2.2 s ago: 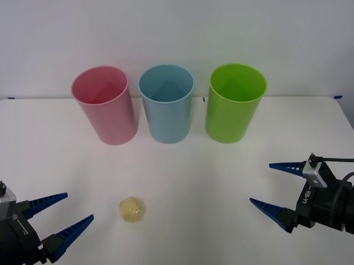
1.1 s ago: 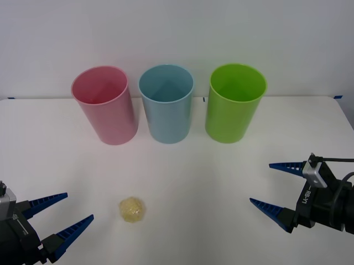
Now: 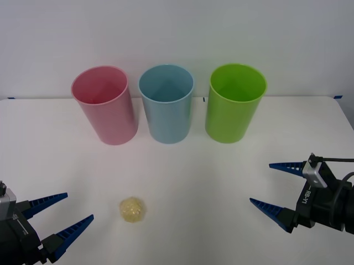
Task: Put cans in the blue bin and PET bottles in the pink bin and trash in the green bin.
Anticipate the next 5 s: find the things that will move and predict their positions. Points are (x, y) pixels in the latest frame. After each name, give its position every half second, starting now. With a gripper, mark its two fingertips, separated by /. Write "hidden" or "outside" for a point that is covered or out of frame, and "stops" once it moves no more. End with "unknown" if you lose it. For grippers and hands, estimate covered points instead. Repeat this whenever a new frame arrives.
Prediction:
robot's left gripper: (91, 218)/(67, 196) (90, 221)/(66, 199) (97, 226)/(73, 205) (106, 227)/(82, 209) (111, 236)/(88, 215) (109, 236)/(87, 213) (115, 233)/(94, 210) (119, 229)/(100, 205) (127, 228)/(109, 203) (132, 225)/(116, 200) (136, 227)/(120, 200)

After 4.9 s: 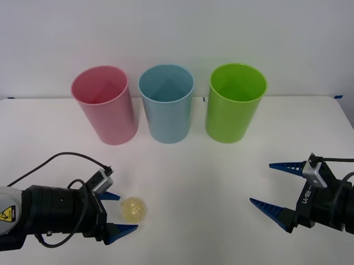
crumpled yellow ball of trash: (132, 210) (132, 210) (132, 210) (132, 210) (132, 210) (133, 209) (134, 206) (136, 201) (138, 196) (138, 179) (151, 153)
robot's left gripper: (136, 227)/(120, 200) (139, 225)/(124, 199) (144, 221)/(128, 195) (141, 224)/(126, 198) (144, 227)/(129, 201) (138, 216)/(134, 208) (138, 213)/(136, 210) (142, 210)/(141, 208) (145, 199)/(144, 197) (145, 184)/(143, 182) (159, 159)/(157, 157)

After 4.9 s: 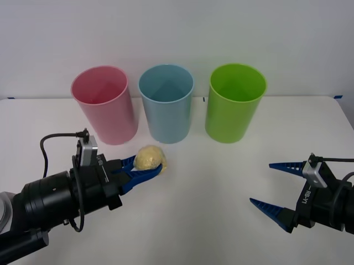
crumpled yellow ball of trash: (150, 160) (159, 103) (178, 67) (192, 37) (214, 32) (227, 41) (232, 52) (236, 63) (239, 69) (238, 68) hidden
robot's left gripper: (157, 164)/(156, 162) (167, 104)/(164, 102) (181, 68)/(178, 66) (199, 40)/(196, 38) (221, 34)/(218, 32) (232, 45)/(229, 43) (243, 56)/(241, 55) (241, 69)/(238, 68) (243, 74)/(241, 72) (242, 72)/(239, 71) (249, 73)/(227, 64)

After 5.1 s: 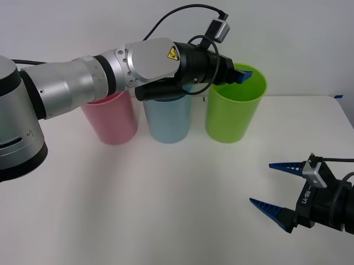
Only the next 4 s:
robot's left gripper: (251, 74)/(224, 62) (255, 64)/(225, 54) (271, 27)/(237, 19) (251, 25)/(219, 10) (206, 49)/(174, 26) (157, 100)/(130, 77) (137, 138)/(109, 118) (128, 162)/(101, 145) (121, 177)/(96, 159)

